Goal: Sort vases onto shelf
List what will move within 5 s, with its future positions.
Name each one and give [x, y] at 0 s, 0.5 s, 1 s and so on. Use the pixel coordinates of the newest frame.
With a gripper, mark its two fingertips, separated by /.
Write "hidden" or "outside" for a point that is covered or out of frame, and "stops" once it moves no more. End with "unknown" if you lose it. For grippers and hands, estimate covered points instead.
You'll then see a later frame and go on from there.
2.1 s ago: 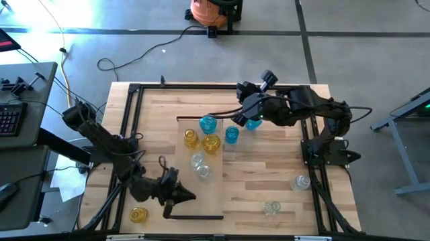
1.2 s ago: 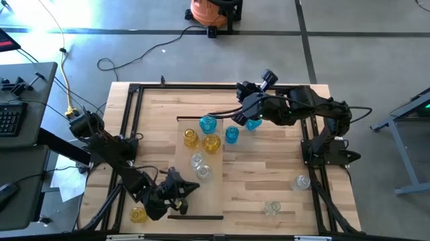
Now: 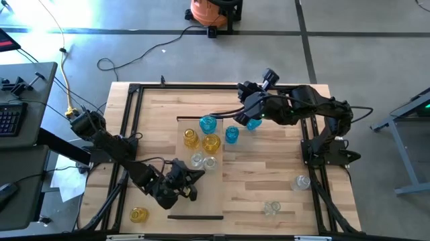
robot's left gripper: [205, 173]/[205, 173] [205, 169]/[205, 169] [208, 178]/[208, 178] [201, 179]/[201, 179] [168, 127]/[168, 127] [157, 114]/[157, 114] [161, 122]/[161, 122] [171, 120]/[171, 120] [182, 120]/[182, 120] [186, 126]/[186, 126] [189, 130]/[189, 130]
robot's right gripper: [240, 89]/[240, 89] [240, 89]/[240, 89] [240, 89]/[240, 89] [239, 92]/[239, 92] [237, 94]/[237, 94] [237, 95]/[237, 95] [234, 98]/[234, 98] [230, 95]/[230, 95] stops

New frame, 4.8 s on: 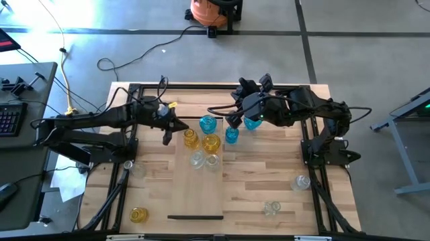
robot's left gripper: [189, 128]/[189, 128] [190, 132]/[190, 132] [191, 132]/[191, 132] [192, 133]/[192, 133] [192, 133]/[192, 133] [182, 131]/[182, 131] [173, 154]/[173, 154] [182, 162]/[182, 162] [190, 164]/[190, 164] [190, 161]/[190, 161] [189, 158]/[189, 158]
robot's right gripper: [231, 95]/[231, 95] [231, 95]/[231, 95] [231, 95]/[231, 95] [231, 95]/[231, 95] [231, 96]/[231, 96] [234, 103]/[234, 103] [236, 101]/[236, 101] [237, 101]/[237, 101] [238, 104]/[238, 104] [242, 104]/[242, 104] [243, 106]/[243, 106]

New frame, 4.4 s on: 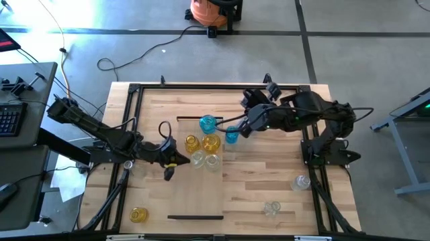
robot's left gripper: [190, 162]/[190, 162] [189, 159]/[189, 159] [191, 158]/[191, 158] [192, 161]/[192, 161] [191, 163]/[191, 163] [191, 166]/[191, 166] [168, 134]/[168, 134] [144, 97]/[144, 97] [143, 94]/[143, 94] [146, 98]/[146, 98] [146, 98]/[146, 98]
robot's right gripper: [241, 104]/[241, 104] [243, 106]/[243, 106] [243, 106]/[243, 106] [243, 106]/[243, 106] [243, 105]/[243, 105] [243, 104]/[243, 104] [264, 92]/[264, 92] [301, 61]/[301, 61] [296, 68]/[296, 68] [286, 82]/[286, 82] [280, 95]/[280, 95]

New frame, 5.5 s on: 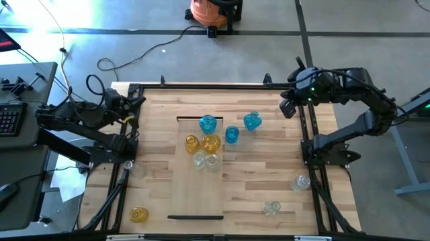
robot's left gripper: [146, 98]/[146, 98] [146, 98]/[146, 98] [147, 100]/[147, 100] [161, 103]/[161, 103] [159, 98]/[159, 98] [145, 94]/[145, 94] [141, 95]/[141, 95] stops
robot's right gripper: [280, 95]/[280, 95] [278, 94]/[278, 94] [261, 75]/[261, 75] [249, 92]/[249, 92] [248, 92]/[248, 92] [247, 112]/[247, 112] [246, 114]/[246, 114] [252, 116]/[252, 116] [254, 120]/[254, 120] [247, 117]/[247, 117] [237, 127]/[237, 127]

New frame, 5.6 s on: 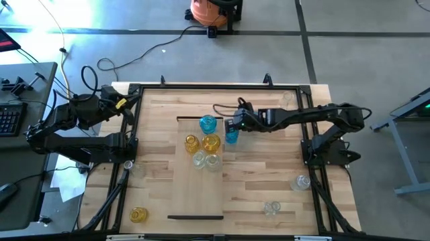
slim blue vase: [232, 135] [232, 136] [234, 141] [237, 149] [240, 156] stops
robot's right gripper: [233, 121]/[233, 121] [228, 124]/[228, 124] [229, 131]/[229, 131] [232, 142]/[232, 142] [240, 147]/[240, 147] [243, 142]/[243, 142] [244, 151]/[244, 151] [242, 163]/[243, 156] [240, 162]/[240, 154] stops

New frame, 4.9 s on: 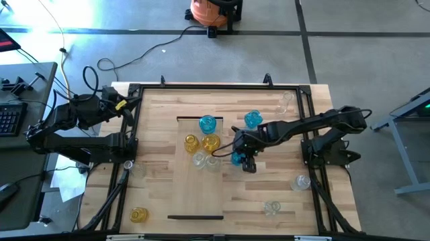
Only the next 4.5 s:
slim blue vase: [239, 157] [240, 159] [238, 162] [237, 164] [241, 164] [244, 164] [248, 169] [250, 167] [248, 168] [239, 177]
robot's right gripper: [239, 162]/[239, 155] [242, 159]/[242, 157] [243, 160]/[243, 158] [239, 164]/[239, 163] [242, 165]/[242, 165] [246, 162]/[246, 162] [250, 166]/[250, 166] [252, 167]/[252, 167] [251, 165]/[251, 165] [243, 173]/[243, 173]

